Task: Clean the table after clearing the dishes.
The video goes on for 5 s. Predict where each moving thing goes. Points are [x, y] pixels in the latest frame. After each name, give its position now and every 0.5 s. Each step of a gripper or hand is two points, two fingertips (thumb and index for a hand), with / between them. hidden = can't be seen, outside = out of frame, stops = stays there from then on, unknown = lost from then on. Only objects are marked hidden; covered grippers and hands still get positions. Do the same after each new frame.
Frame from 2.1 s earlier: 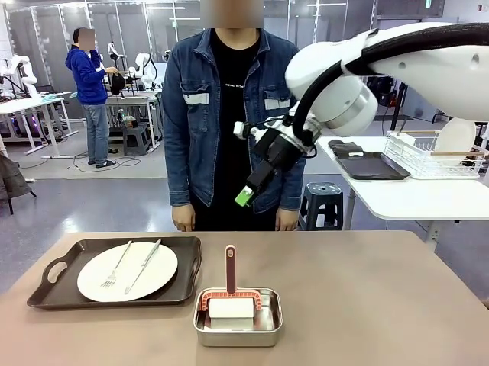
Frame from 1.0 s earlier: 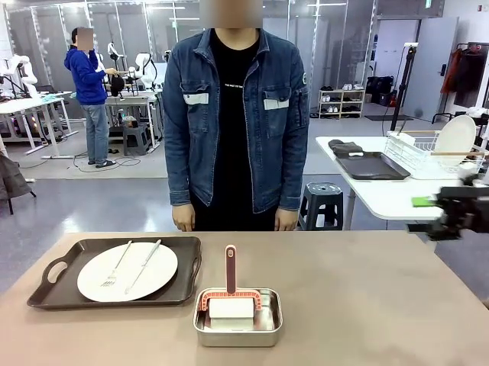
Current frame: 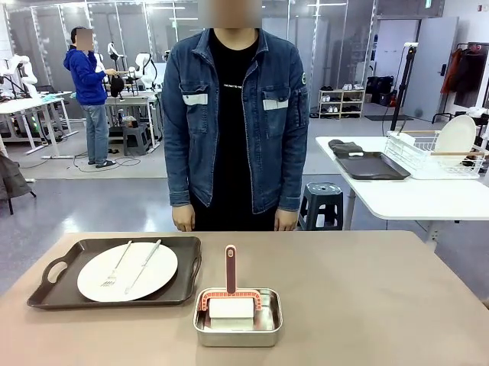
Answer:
dark serving tray with handles: [118, 272] [118, 272] [118, 272] [121, 269] [160, 247] [244, 207] [337, 163] [350, 164] [363, 164] [371, 165] [371, 165]
white round plate: [128, 271] [128, 271] [128, 271] [130, 269] [166, 246] [247, 204] [337, 159] [349, 160] [361, 161] [368, 162] [368, 162]
silver fork: [117, 265] [117, 265] [117, 265] [119, 263] [154, 240] [240, 200] [338, 157] [348, 158] [359, 158] [365, 159] [365, 159]
silver table knife: [143, 266] [143, 266] [143, 266] [145, 265] [176, 242] [250, 202] [333, 160] [345, 161] [358, 161] [365, 162] [365, 162]
hand on the left: [193, 227]/[189, 232] [189, 228]/[185, 233] [120, 227]/[112, 230] [90, 241]/[77, 240] [115, 228]/[105, 229] [207, 200]/[200, 205] [315, 172]/[309, 179] [334, 173]/[329, 180] [354, 174]/[349, 182] [352, 183]/[346, 188] [343, 178]/[337, 184]
hand on the right: [276, 227]/[280, 233] [273, 228]/[277, 233] [235, 222]/[238, 230] [202, 238]/[208, 245] [219, 224]/[226, 229] [264, 186]/[270, 191] [313, 145]/[317, 149] outside outside outside outside
robot's left gripper: outside outside outside outside outside outside outside [74, 144]/[61, 153] [145, 187]/[134, 177] [149, 196]/[140, 185] [164, 206]/[159, 192]

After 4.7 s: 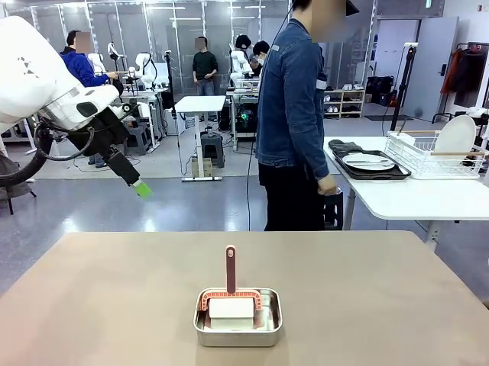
silver fork: [365, 159] [365, 159] [365, 159] [364, 159] [363, 147] [361, 136] [360, 125] [358, 127] [366, 128] [379, 131] [393, 136]
pink-handled lint roller: [231, 288] [231, 288] [231, 288] [231, 288] [231, 288] [231, 288] [231, 288] [231, 288] [231, 291] [219, 270] [204, 242]
dark gray dishcloth: [345, 147] [345, 147] [345, 147] [343, 147] [349, 141] [354, 135] [360, 130] [357, 130] [349, 130] [346, 130] [344, 130]
hand on the left: [338, 191]/[331, 194] [346, 170]/[341, 178] [368, 163]/[373, 163] [361, 160]/[365, 159] [358, 148]/[361, 149] [356, 135]/[357, 139] [353, 123]/[353, 129] [351, 124]/[350, 131] [367, 125]/[367, 131] [381, 129]/[382, 135] [395, 134]/[397, 140]
hand on the right: outside outside [338, 146]/[342, 150] outside outside outside [359, 120]/[364, 124] [355, 122]/[362, 124] outside outside outside
robot's left gripper: [146, 194]/[137, 183] [186, 215]/[185, 200] [215, 227]/[221, 213] [228, 244]/[232, 231] [232, 255]/[235, 243] [233, 268]/[235, 256] [230, 273]/[232, 260] [230, 273]/[230, 273] [231, 272]/[231, 271] [230, 271]/[230, 268] [213, 223]/[210, 221]

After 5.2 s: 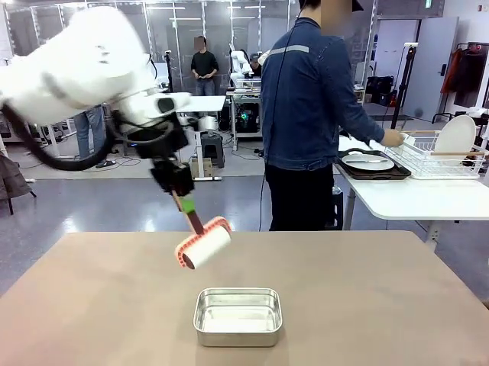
silver table knife: [365, 162] [364, 160] [363, 158] [358, 140] [356, 133] [354, 131] [353, 130] [353, 127] [364, 122] [408, 120] [403, 131]
pink-handled lint roller: [198, 231] [185, 234] [172, 237] [176, 248] [175, 262] [167, 269] [152, 270] [117, 272] [76, 273] [48, 271] [47, 257]
dark gray dishcloth: [343, 130] hidden hidden [359, 130] [361, 129] [361, 125] [358, 124] [354, 123] [350, 123] [355, 126] [355, 127]
hand on the left: [401, 136]/[403, 142] [386, 146]/[389, 149] [371, 155]/[374, 156] [364, 132]/[364, 137] [358, 124]/[358, 130] [357, 121]/[357, 127] [355, 121]/[355, 127] [354, 123]/[354, 130] [363, 123]/[363, 129] [402, 115]/[402, 122] [400, 128]/[400, 135]
hand on the right: outside outside outside [358, 120]/[364, 125] [359, 119]/[366, 122] [357, 115]/[365, 117] [354, 115]/[361, 117] [350, 114]/[356, 116] [346, 111]/[351, 114] outside outside
robot's left gripper: [188, 210]/[183, 209] [161, 225]/[155, 226] [161, 223]/[156, 224] [163, 233]/[158, 237] [161, 249]/[158, 253] [155, 258]/[151, 263] [140, 258]/[136, 264] [108, 260]/[105, 265] [63, 260]/[57, 264] [38, 257]/[30, 260] [40, 234]/[31, 236]

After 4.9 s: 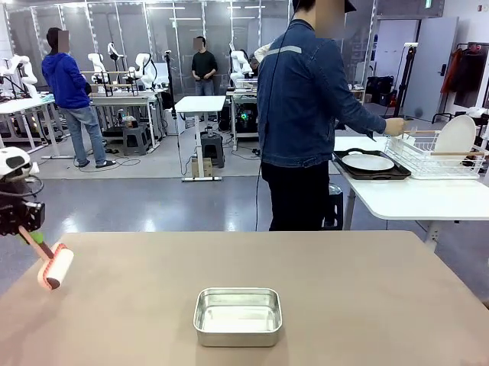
white round plate: [368, 162] [368, 162] [362, 153] [353, 142] [352, 142] [357, 140] [364, 138] [371, 136] [360, 136] [405, 117] [435, 113]
pink-handled lint roller: [47, 258] [46, 253] [46, 251] [55, 246] [98, 222] [155, 220] [195, 231] [219, 240] [228, 255] [234, 272] [240, 281]
dark gray dishcloth: [355, 127] hidden hidden [357, 131] [363, 133] [368, 130] [365, 128] [358, 128] [380, 136] [365, 130] [349, 129]
hand on the left: [404, 122]/[403, 130] [383, 152]/[387, 158] [367, 154]/[369, 160] [356, 140]/[353, 148] [355, 137]/[351, 146] [356, 134]/[353, 144] [362, 132]/[359, 141] [371, 130]/[367, 139] [365, 130]/[361, 140] [407, 108]/[407, 116] [440, 100]/[443, 107]
hand on the right: outside outside outside outside [353, 130]/[360, 133] [355, 125]/[363, 127] outside outside [375, 131]/[384, 135] outside outside
robot's left gripper: [40, 240]/[32, 242] [40, 232]/[31, 233] [39, 234]/[31, 235] [40, 233]/[32, 234] [95, 201]/[90, 197] [151, 205]/[151, 199] [219, 229]/[220, 222] [219, 226]/[220, 219] [227, 241]/[229, 234] [233, 260]/[235, 255] [240, 264]/[242, 259]

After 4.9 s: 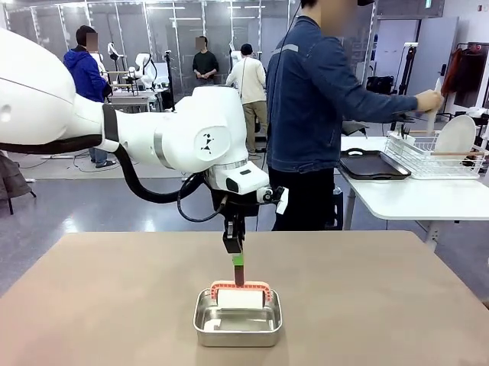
white round plate: [434, 107] [439, 139] [443, 140] stops
dark gray dishcloth: [351, 128] [342, 132] [336, 136] [341, 141] [346, 146] stops
hand on the left: [439, 96]/[442, 103] [448, 117]/[451, 124] [454, 127]/[462, 123] [383, 159]/[383, 160] [313, 191]/[304, 197] [322, 189]/[312, 194] [331, 186]/[321, 190] [304, 191]/[298, 196] [248, 202]/[243, 207] [201, 209]/[197, 214] [191, 214]/[187, 218]
hand on the right: outside outside outside outside [335, 140]/[345, 139] outside outside [313, 179]/[316, 183] [300, 192]/[303, 196] [281, 205]/[284, 209] [277, 214]/[280, 219]
robot's left gripper: [240, 264]/[241, 258] [241, 268]/[242, 264] [241, 270]/[242, 264] [239, 263]/[242, 250] [239, 259]/[242, 243] [238, 260]/[242, 244] [238, 260]/[242, 244] [239, 253]/[240, 238] [196, 198]/[190, 198] [47, 224]/[54, 236] outside

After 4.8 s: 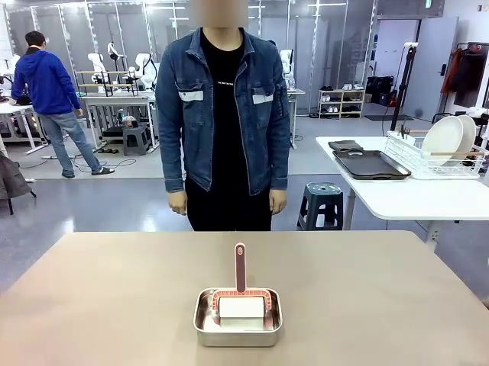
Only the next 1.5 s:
hand on the left: [186, 210]/[182, 215] [200, 219]/[196, 223] [203, 223]/[199, 228] [191, 223]/[188, 228]
hand on the right: [271, 210]/[274, 214] [285, 221]/[288, 225] [285, 227]/[289, 232] [267, 227]/[271, 232]

